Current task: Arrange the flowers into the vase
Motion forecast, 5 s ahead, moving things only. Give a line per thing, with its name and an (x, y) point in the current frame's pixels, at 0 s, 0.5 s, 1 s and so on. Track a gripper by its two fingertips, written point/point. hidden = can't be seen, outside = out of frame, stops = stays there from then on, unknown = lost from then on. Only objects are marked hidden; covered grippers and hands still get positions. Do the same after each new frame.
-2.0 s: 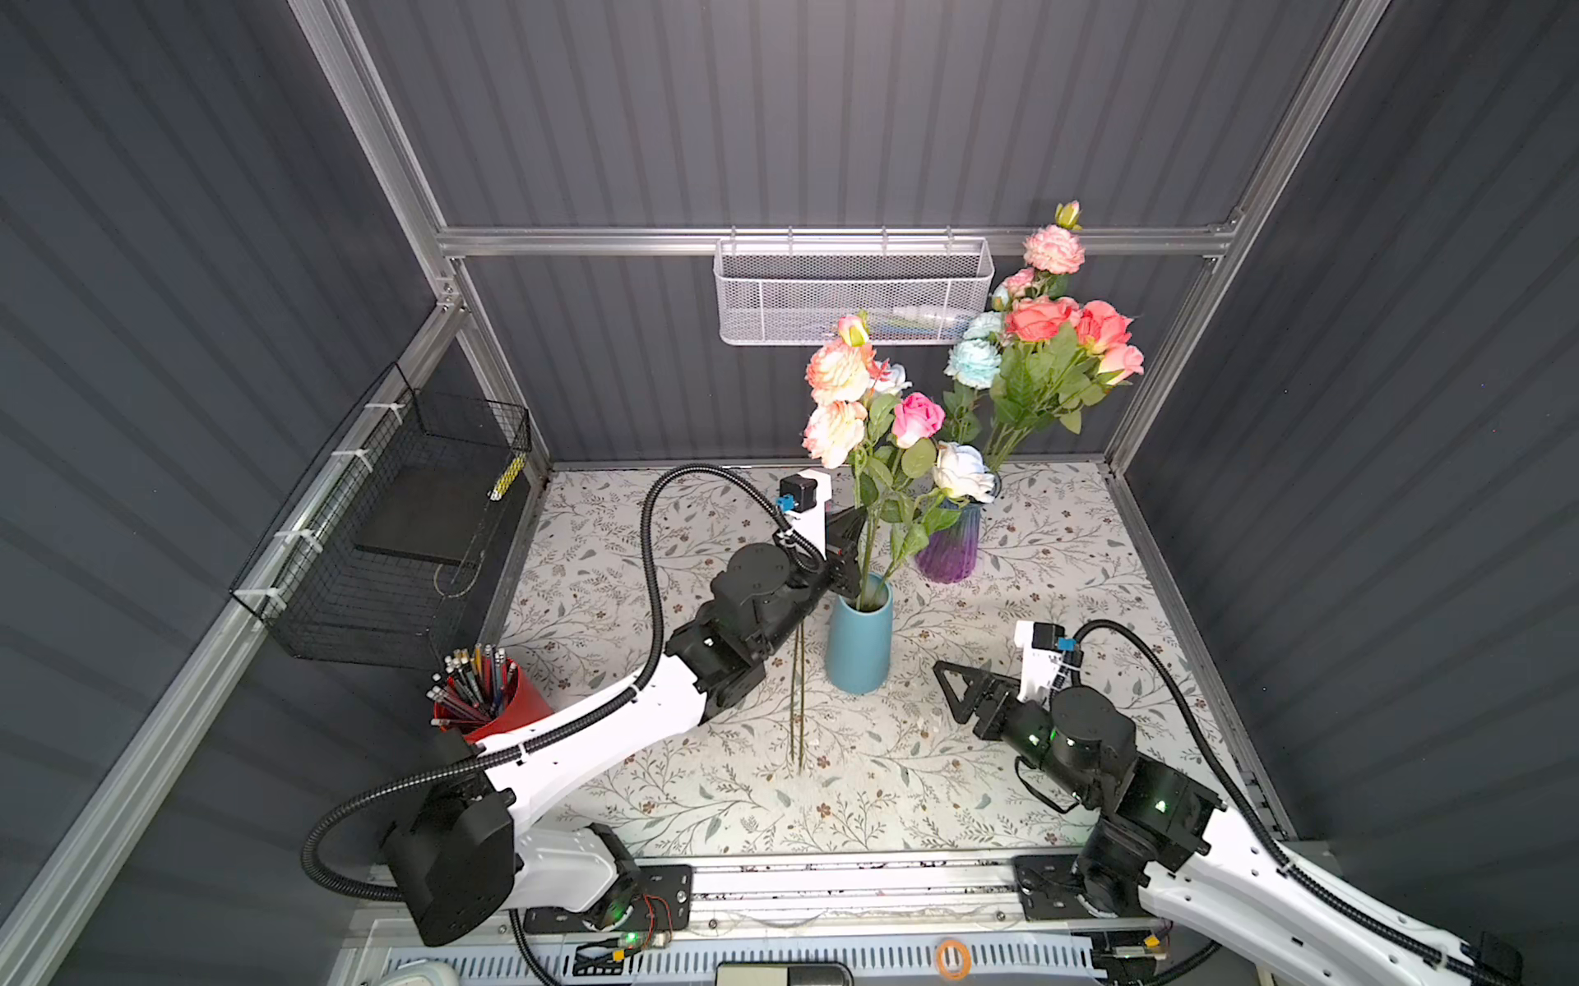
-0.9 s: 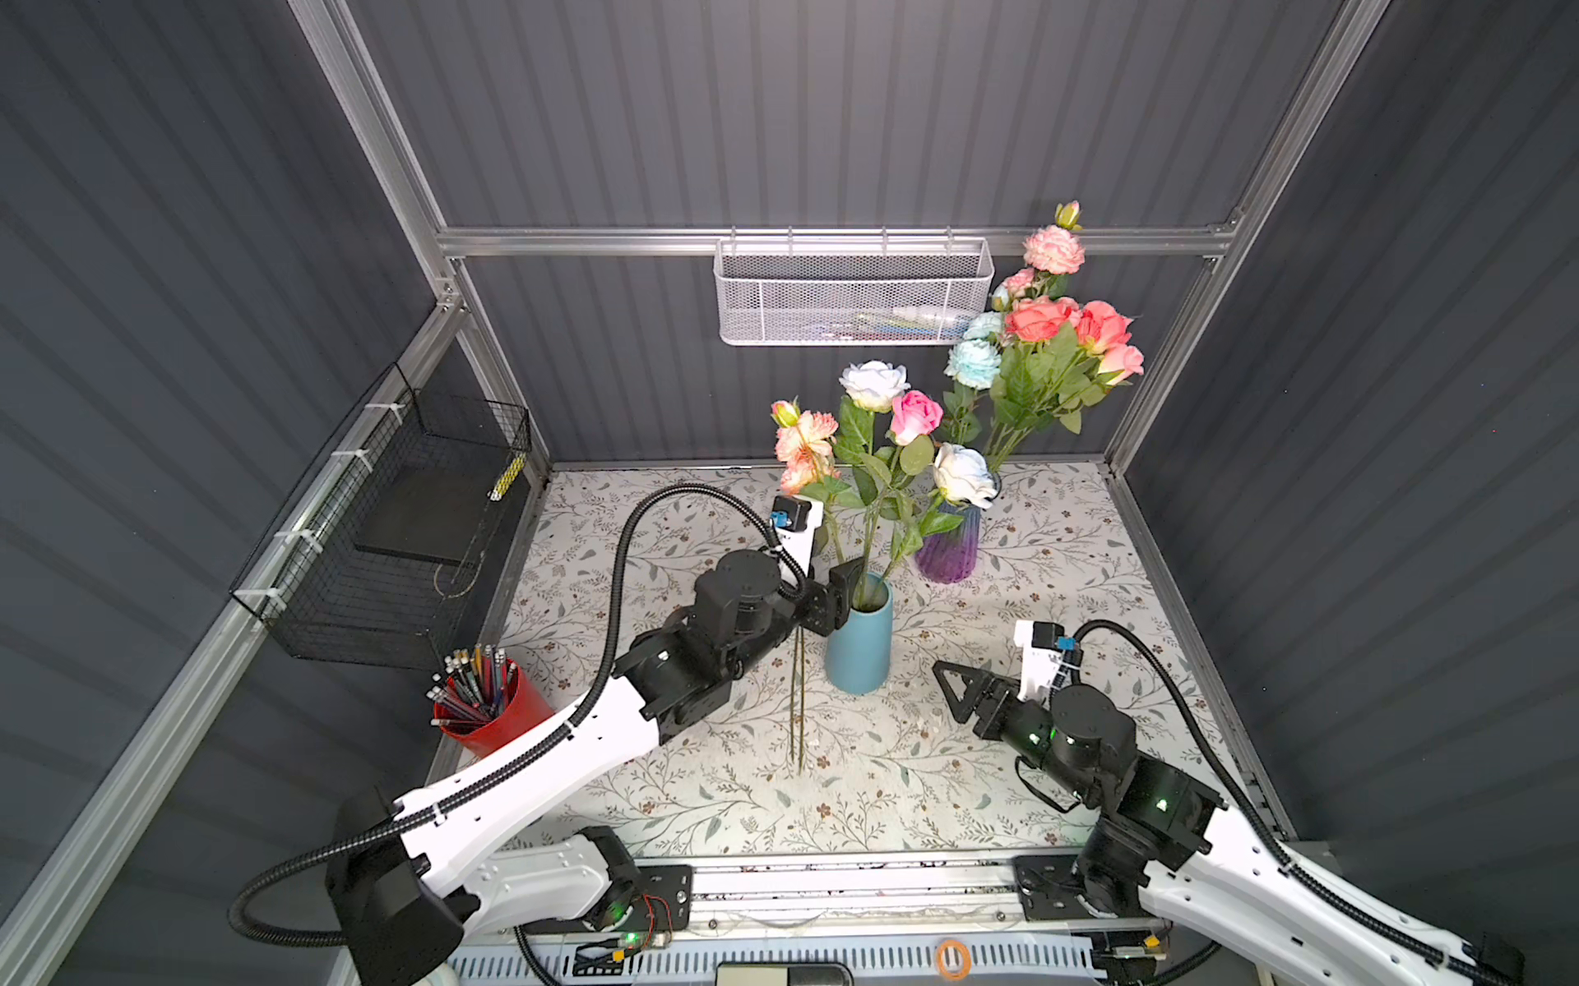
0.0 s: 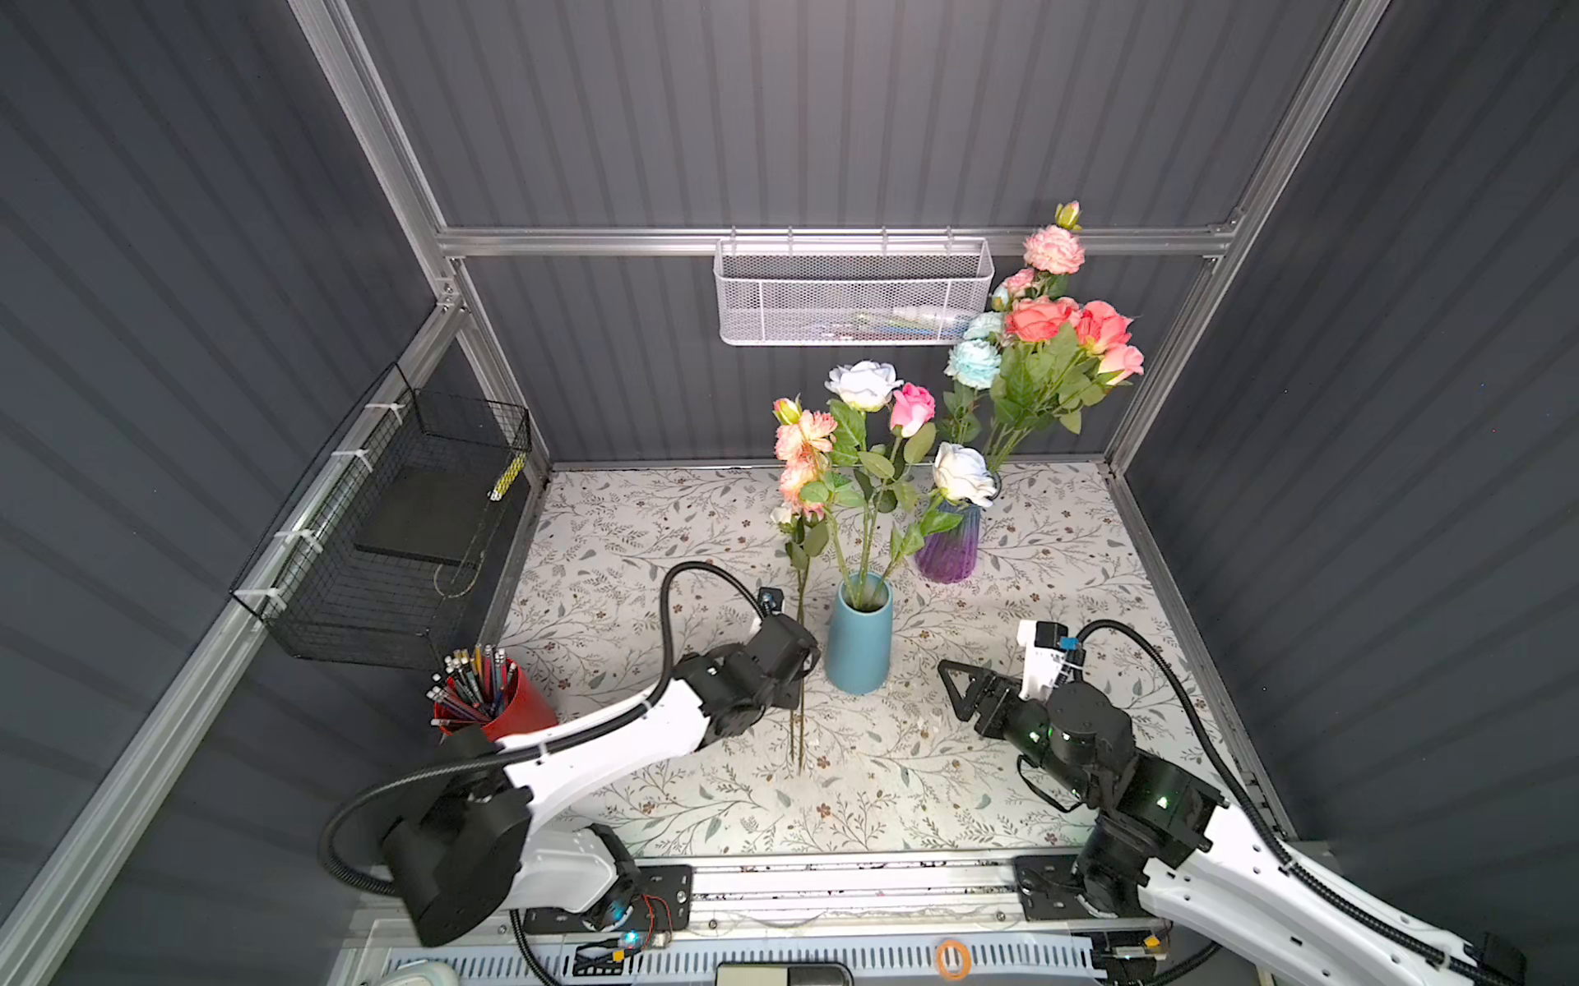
long-stemmed white rose: (794, 616) (794, 616) (783, 619) (747, 625) (719, 626) stops
long-stemmed pink rose: (802, 616) (802, 616) (789, 617) (755, 620) (732, 621) stops
robot's left gripper: (761, 661)/(790, 665) (779, 697)/(798, 698) (782, 695)/(785, 695) (725, 687)/(728, 687) (709, 702)/(731, 700) (726, 708)/(736, 708) (732, 714)/(735, 714) (727, 661)/(730, 661) (698, 688)/(704, 688) (716, 599)/(731, 597) (721, 590)/(731, 589)

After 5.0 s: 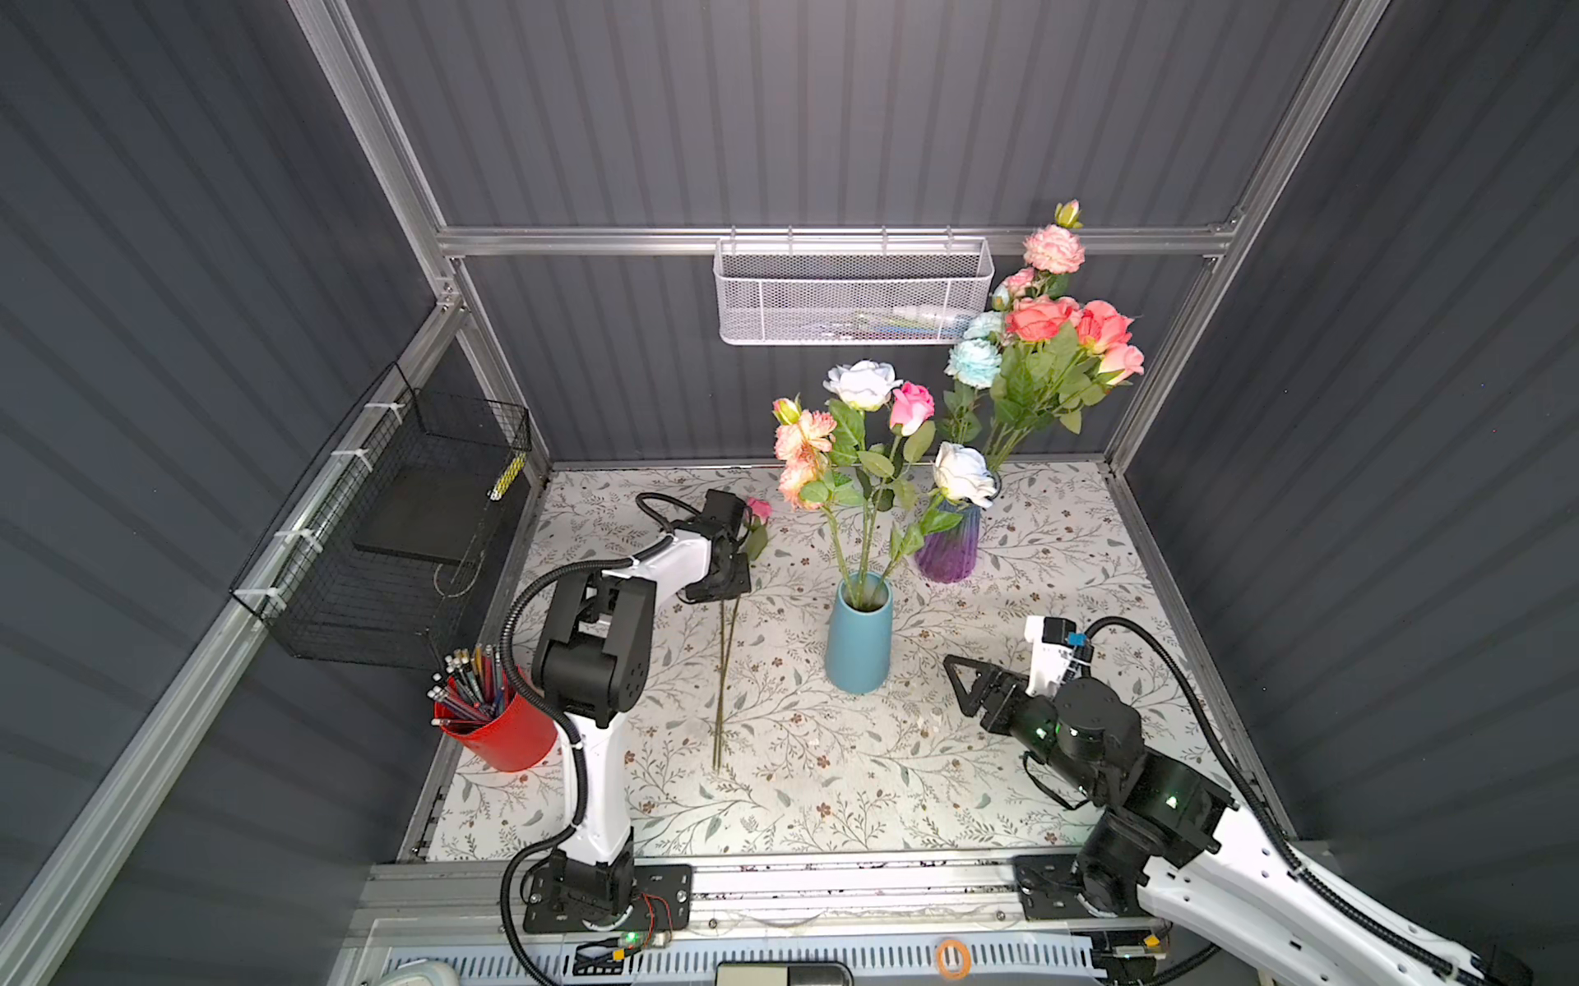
long-stemmed white rose: (723, 621) (723, 624) (688, 577) (678, 466) (773, 366) (850, 378) (871, 451) (871, 503) stops
robot's left gripper: (721, 590)/(731, 589) (721, 590)/(723, 589) (688, 549)/(691, 548) (677, 475)/(680, 475) (824, 408)/(827, 410) (863, 372)/(867, 374) (886, 484)/(889, 486) (883, 509)/(896, 517) (870, 527)/(908, 554) (705, 607)/(762, 617) (707, 615)/(740, 614)
robot's right gripper: (948, 656)/(977, 664) (954, 658)/(982, 665) (935, 665)/(963, 666) (903, 672)/(920, 664) (927, 661)/(946, 655) (939, 664)/(962, 660) stops

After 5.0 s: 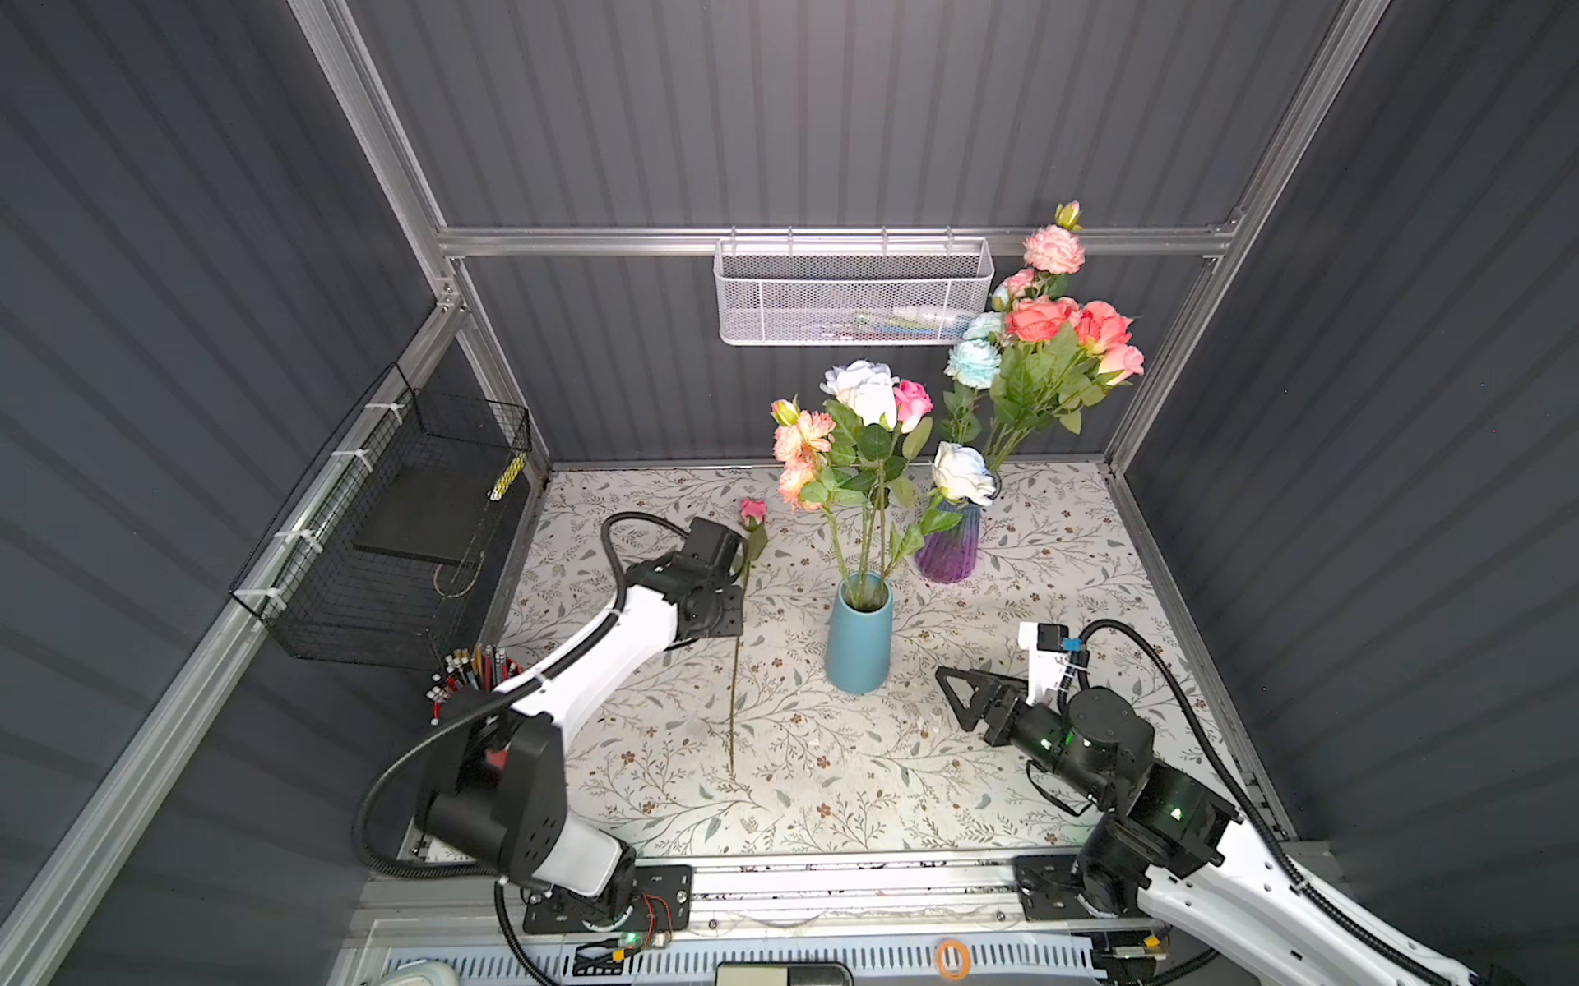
long-stemmed pink rose: (740, 619) (740, 619) (733, 616) (725, 611) (709, 578) (694, 517) (700, 439) (747, 375) (853, 366) (905, 408) (918, 467)
robot's left gripper: (701, 618)/(736, 617) (728, 608)/(750, 610) (733, 605)/(735, 605) (726, 607)/(728, 607) (707, 584)/(709, 583) (704, 548)/(707, 547) (709, 497)/(711, 497) (787, 423)/(790, 425) (878, 418)/(880, 419) (897, 451)/(899, 453) (901, 506)/(904, 508)
robot's right gripper: (940, 669)/(967, 669) (939, 669)/(967, 670) (936, 669)/(963, 671) (938, 664)/(966, 666) (921, 668)/(948, 669) (917, 662)/(943, 665) (910, 654)/(936, 656) (915, 644)/(943, 646) (938, 641)/(967, 643) (943, 646)/(972, 649) (941, 654)/(969, 658)

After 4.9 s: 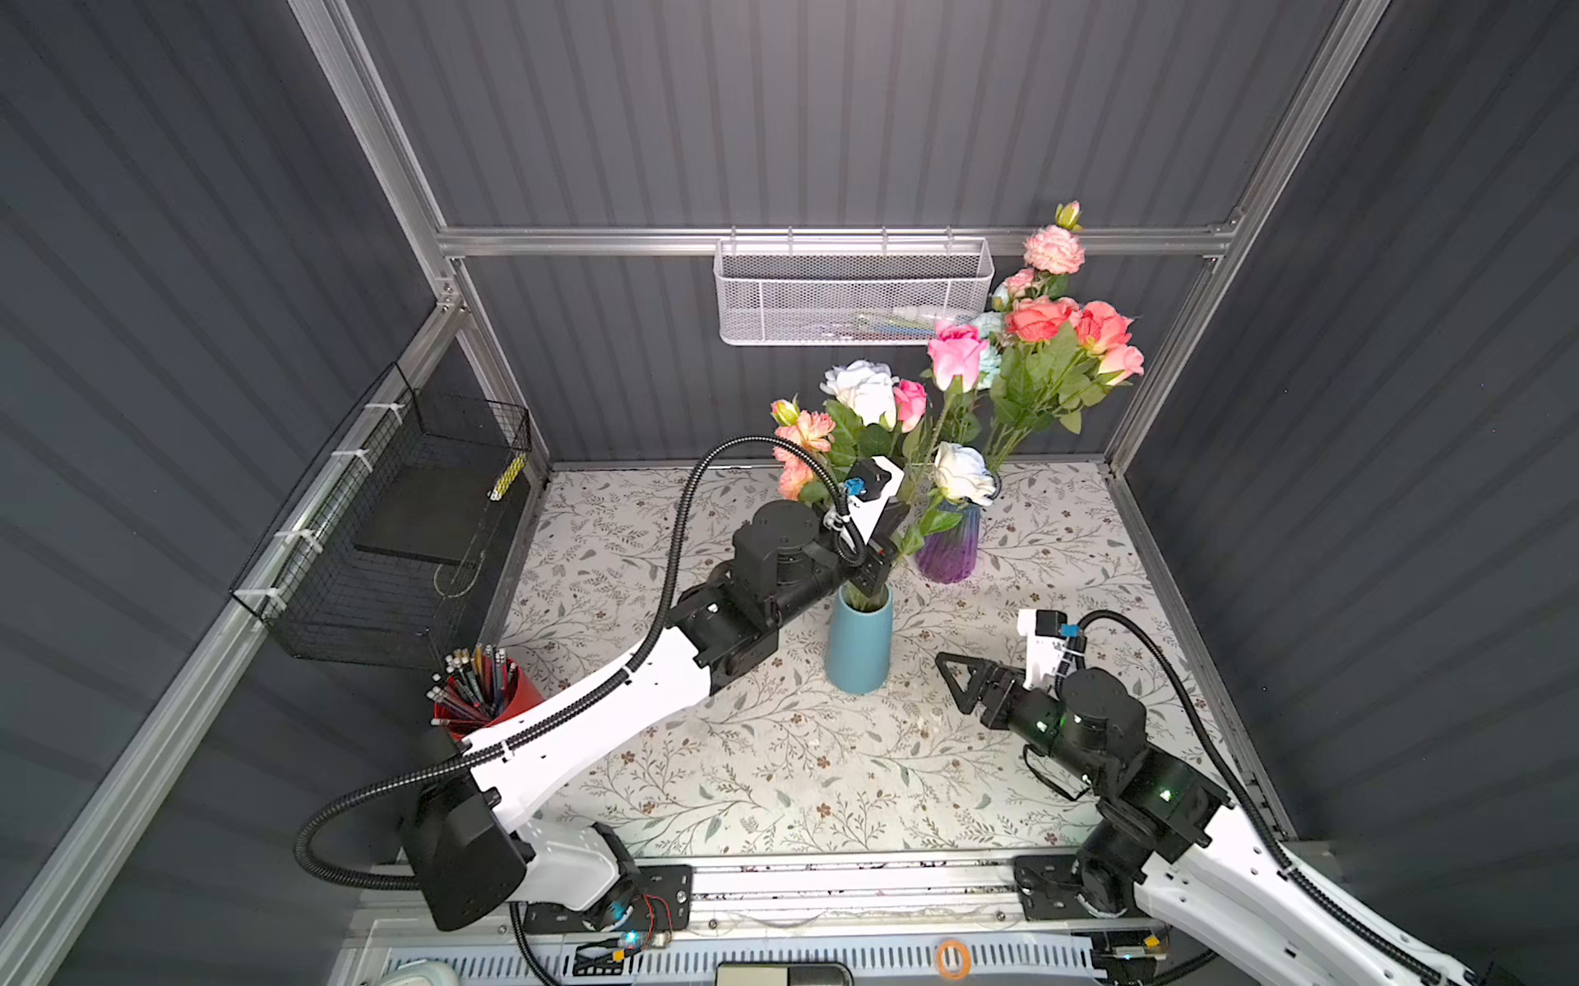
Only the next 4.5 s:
long-stemmed pink rose: (920, 461) (903, 505) (916, 506) stops
robot's left gripper: (902, 505)/(904, 507) (872, 514)/(895, 531) (811, 525)/(847, 548) (642, 623)/(720, 627) (662, 651)/(732, 669) (617, 626)/(684, 631) (615, 620)/(677, 621) (621, 598)/(679, 598) stops
robot's right gripper: (941, 654)/(969, 658) (941, 656)/(968, 660) (940, 658)/(968, 662) (974, 632)/(1026, 632) (988, 627)/(1055, 626) (1017, 617)/(1087, 615) (1033, 605)/(1098, 611) (1040, 574)/(1104, 583) (1052, 568)/(1114, 580) (1052, 568)/(1113, 580)

